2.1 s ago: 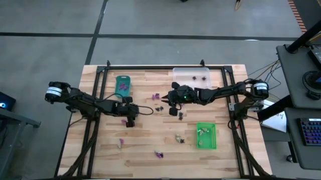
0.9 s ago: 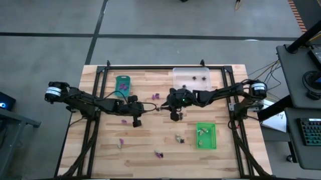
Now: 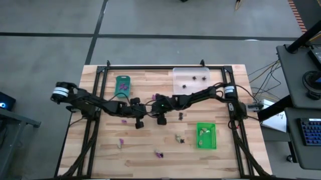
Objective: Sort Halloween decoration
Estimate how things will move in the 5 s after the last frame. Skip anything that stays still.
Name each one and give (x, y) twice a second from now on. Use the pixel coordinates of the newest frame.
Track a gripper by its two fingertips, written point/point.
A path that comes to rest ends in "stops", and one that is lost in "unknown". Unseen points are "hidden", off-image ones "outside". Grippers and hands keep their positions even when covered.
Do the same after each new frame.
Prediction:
robot's left gripper: (147, 114)/(147, 114) (148, 112)/(148, 112) (151, 111)/(151, 111) (152, 113)/(152, 113) (151, 113)/(151, 113) (152, 113)/(152, 113) (152, 114)/(152, 114) (152, 114)/(152, 114) (148, 111)/(148, 113) (139, 108)/(140, 110) (133, 112)/(133, 114)
robot's right gripper: (152, 115)/(152, 110) (152, 116)/(151, 111) (156, 116)/(155, 112) (155, 117)/(155, 112) (156, 117)/(155, 112) (155, 116)/(154, 113) (154, 117)/(153, 114) (153, 115)/(153, 115) (151, 113)/(151, 113) (155, 102)/(155, 102) (180, 83)/(180, 83)

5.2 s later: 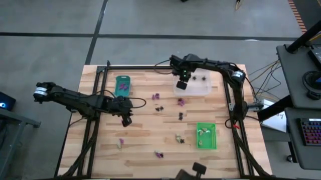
robot's left gripper: (132, 112)/(133, 114) (130, 112)/(131, 115) (126, 119)/(126, 122) (123, 118)/(124, 123) (122, 118)/(123, 123) (125, 121)/(125, 121) (129, 102)/(129, 102) (118, 81)/(118, 81) (118, 82)/(119, 83) (119, 81)/(121, 83) (140, 88)/(141, 91)
robot's right gripper: (184, 80)/(184, 80) (182, 81)/(184, 79) (179, 87)/(180, 83) (180, 93)/(181, 89) (180, 93)/(181, 89) (180, 94)/(181, 90) (180, 96)/(180, 93) (179, 96)/(180, 92) (179, 96)/(180, 92) (179, 96)/(180, 92) (177, 103)/(179, 99)

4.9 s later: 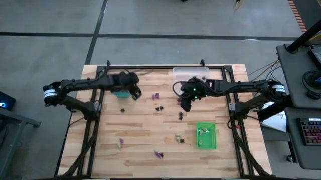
robot's left gripper: (135, 85)/(137, 88) (152, 105)/(152, 109) (156, 122)/(156, 125) (152, 130)/(151, 134) (146, 138)/(145, 142) (145, 136)/(144, 140) stops
robot's right gripper: (178, 100)/(179, 97) (181, 111)/(182, 107) (185, 132)/(185, 129) (179, 140)/(180, 137) (178, 138)/(179, 134) (177, 137)/(179, 134) (177, 135)/(178, 132) (177, 133)/(178, 131) (177, 132)/(178, 132) (180, 133)/(180, 133) (185, 140)/(185, 137)

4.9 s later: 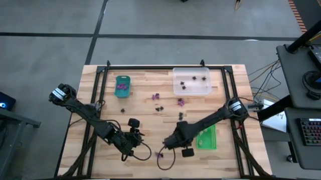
robot's right gripper: (185, 141)/(185, 139) (188, 139)/(186, 133) (187, 137)/(185, 133) (183, 130)/(182, 129) (180, 124)/(180, 124) (173, 130)/(174, 128) (173, 135)/(176, 130) (171, 134)/(173, 129) (172, 136)/(174, 131) (172, 135)/(173, 133) (171, 134)/(171, 133)

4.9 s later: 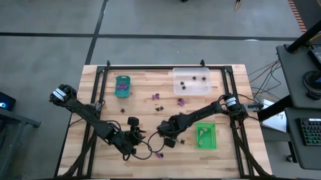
robot's left gripper: (146, 132)/(145, 136) (145, 131)/(145, 134) (145, 130)/(144, 134) (144, 130)/(144, 134) (145, 130)/(144, 133) (145, 129)/(144, 133) (144, 129)/(144, 133) (145, 129)/(144, 133) (143, 120)/(144, 124) (130, 121)/(131, 123) (131, 119)/(131, 119)
robot's right gripper: (171, 135)/(172, 133) (182, 131)/(183, 129) (203, 129)/(203, 128) (211, 132)/(213, 130) (209, 133)/(210, 131) (208, 132)/(209, 130) (209, 134)/(210, 133) (208, 136)/(212, 131) (180, 122)/(182, 115) (170, 112)/(172, 105) (172, 109)/(173, 102)

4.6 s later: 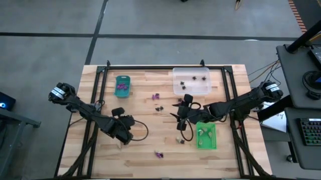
robot's left gripper: (129, 120)/(130, 122) (129, 118)/(129, 118) (125, 110)/(126, 111) (123, 109)/(126, 112) (122, 109)/(126, 111) (120, 108)/(124, 112) (121, 109)/(124, 111) (123, 110)/(123, 111) (129, 115)/(129, 115) (136, 122)/(136, 122) (135, 124)/(135, 124)
robot's right gripper: (171, 113)/(172, 106) (171, 107)/(172, 100) (170, 104)/(171, 98) (169, 104)/(171, 98) (170, 104)/(171, 98) (170, 104)/(171, 98) (169, 104)/(171, 98) (169, 104)/(171, 98) (169, 105)/(171, 98) (168, 107)/(169, 101) (165, 109)/(165, 102)

